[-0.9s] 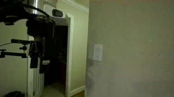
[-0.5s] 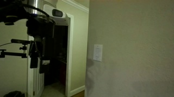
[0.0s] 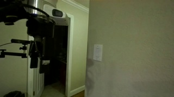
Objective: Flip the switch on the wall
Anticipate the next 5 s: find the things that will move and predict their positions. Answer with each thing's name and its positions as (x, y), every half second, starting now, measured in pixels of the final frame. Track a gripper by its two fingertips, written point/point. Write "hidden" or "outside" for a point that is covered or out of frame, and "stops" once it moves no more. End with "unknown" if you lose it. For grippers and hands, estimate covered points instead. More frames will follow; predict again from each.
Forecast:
gripper: (44, 73)/(34, 68) (58, 72)/(47, 69) (78, 68)/(66, 65) (84, 62)/(75, 59) (85, 62)/(75, 59) (86, 63)/(77, 60) (91, 60)/(86, 58) (93, 53)/(92, 53) (95, 51)/(95, 51) (97, 51)/(97, 51) (97, 51)/(97, 51)

